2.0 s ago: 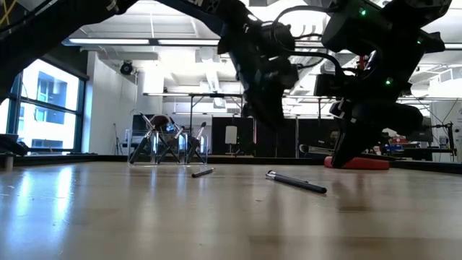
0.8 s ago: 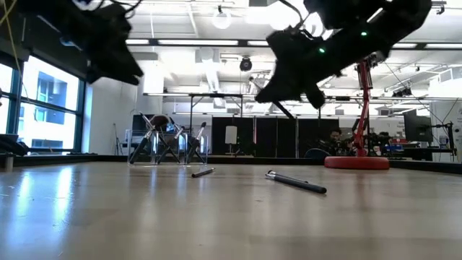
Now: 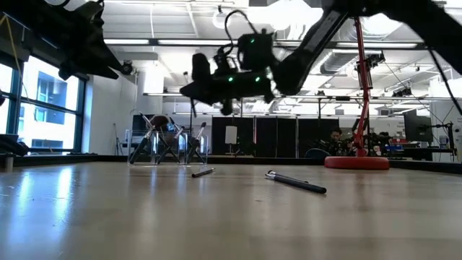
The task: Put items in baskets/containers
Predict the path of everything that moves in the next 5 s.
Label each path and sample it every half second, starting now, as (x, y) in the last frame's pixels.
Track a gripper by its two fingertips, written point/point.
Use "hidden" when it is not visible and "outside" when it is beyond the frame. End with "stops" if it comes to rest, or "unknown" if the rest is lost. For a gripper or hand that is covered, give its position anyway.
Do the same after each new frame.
small makeup brush with black handle: (191, 95) (169, 106) (174, 117) (175, 141) stops
robot's left gripper: (118, 76)/(123, 69) (116, 79)/(121, 71) (114, 81)/(119, 73) (114, 81)/(119, 73) (114, 81)/(119, 72) (124, 93)/(128, 85) (128, 93)/(129, 91) (62, 102)/(62, 102) outside outside outside
robot's right gripper: (180, 90)/(181, 91) (161, 96)/(161, 97) (164, 103)/(165, 105) (161, 100)/(163, 102) (162, 71)/(162, 71) (193, 79)/(193, 79) (206, 92)/(206, 92) (281, 96)/(281, 96) (310, 95)/(310, 95) (303, 82)/(303, 82) (302, 81)/(302, 81)

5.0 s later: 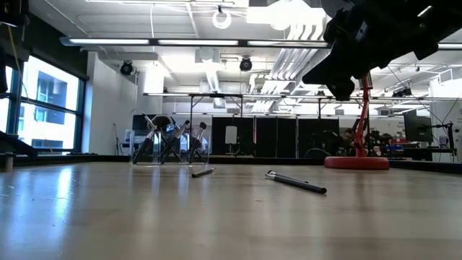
long black brush with silver ferrule: hidden hidden hidden (115, 174) (121, 174) (127, 174) stops
robot's left gripper: outside outside outside (103, 164)/(103, 164) (174, 103)/(174, 103) (181, 94)/(181, 94) (130, 101)/(130, 101) (109, 80)/(109, 80) (117, 68)/(117, 68) stops
robot's right gripper: (302, 81)/(302, 81) (302, 80)/(302, 80) (305, 77)/(305, 77) (306, 76)/(306, 76) (305, 76)/(305, 76) (292, 79)/(292, 79) (234, 85)/(237, 89) (184, 88)/(192, 92) (179, 70)/(187, 76) stops

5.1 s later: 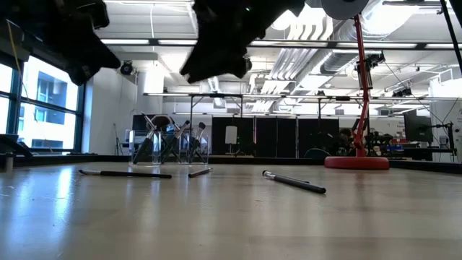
robot's left gripper: (120, 64)/(120, 64) (175, 79)/(175, 79) (200, 80)/(200, 80) (161, 109)/(161, 109) (109, 109)/(109, 109) (92, 119)/(92, 119) (93, 119)/(93, 119) (95, 124)/(94, 121) (94, 161)/(87, 162) (101, 173)/(93, 176) (93, 181)/(90, 182)
robot's right gripper: (182, 72)/(188, 80) (236, 103)/(236, 104) (289, 69)/(288, 72) (223, 97)/(225, 102) (154, 132)/(162, 134) (142, 169)/(150, 168) (157, 181)/(161, 180) (175, 189)/(175, 189) (172, 190)/(173, 190) (169, 190)/(170, 189) (167, 188)/(168, 188)

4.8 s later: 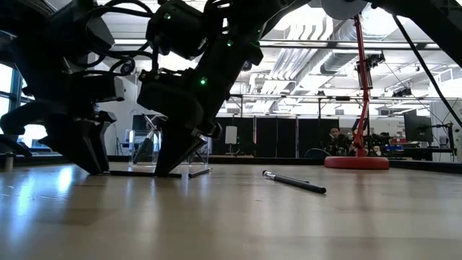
long black brush with silver ferrule: (134, 174) (135, 173) (136, 173) (137, 173) (135, 173) (131, 173) (137, 173) (142, 173) stops
thin dark makeup brush: (200, 173) (200, 173) (200, 173) (200, 173) (200, 173) (200, 173) (201, 173) (207, 173) (216, 173) (220, 173) (225, 173)
robot's left gripper: (103, 175)/(95, 179) (84, 185)/(84, 185) (86, 185)/(86, 185) (94, 177)/(94, 177) (97, 170)/(97, 170) (88, 174)/(88, 174) (94, 174)/(94, 174) (100, 176)/(100, 176) (105, 162)/(105, 162) (106, 150)/(106, 150) (91, 158)/(91, 158)
robot's right gripper: (168, 189)/(168, 189) (159, 171)/(162, 170) (153, 147)/(159, 147) (156, 140)/(164, 141) (163, 137)/(168, 134) (159, 135)/(165, 133) (151, 156)/(158, 152) (154, 157)/(161, 152) (153, 159)/(161, 154) (141, 150)/(148, 145) (142, 150)/(150, 145)

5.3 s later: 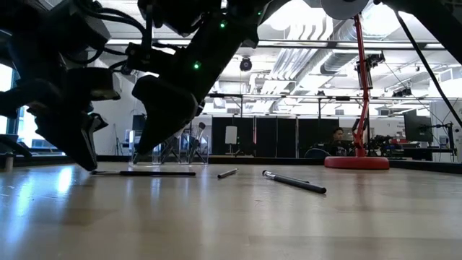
robot's left gripper: (93, 167)/(93, 167) (100, 164)/(100, 164) (98, 176)/(98, 176) (103, 174)/(103, 174) (111, 151)/(111, 151) (112, 117)/(112, 117) (92, 165)/(92, 165) (100, 168)/(100, 168) (102, 180)/(102, 180) (116, 172)/(116, 172) (137, 142)/(137, 142)
robot's right gripper: (142, 150)/(150, 145) (142, 150)/(150, 145) (142, 150)/(150, 145) (148, 152)/(155, 146) (202, 128)/(205, 126) (249, 101)/(250, 104) (235, 96)/(235, 99) (231, 100)/(232, 103) (232, 101)/(232, 103) (232, 100)/(232, 102) (237, 108)/(236, 110)

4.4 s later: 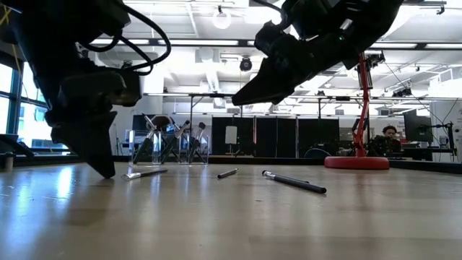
long black brush with silver ferrule: (142, 174) (142, 174) (142, 174) (142, 174) (150, 173) (162, 174) (161, 173) (149, 170) (160, 170) (184, 154) (197, 145)
robot's left gripper: (112, 177)/(112, 177) (143, 139)/(143, 139) (132, 147)/(137, 146) (124, 173)/(143, 169) (109, 196)/(120, 196) (105, 195)/(106, 195) (118, 177)/(118, 177) (105, 176)/(105, 176) (121, 169)/(121, 169) (158, 147)/(158, 147) (160, 145)/(160, 145)
robot's right gripper: (232, 99)/(232, 102) (236, 107)/(236, 109) (237, 109)/(237, 111) (242, 114)/(241, 116) (243, 113)/(242, 115) (243, 113)/(242, 116) (242, 116)/(242, 117) (238, 122)/(239, 121) (202, 144)/(200, 138) (204, 146)/(202, 140) (206, 149)/(200, 137)

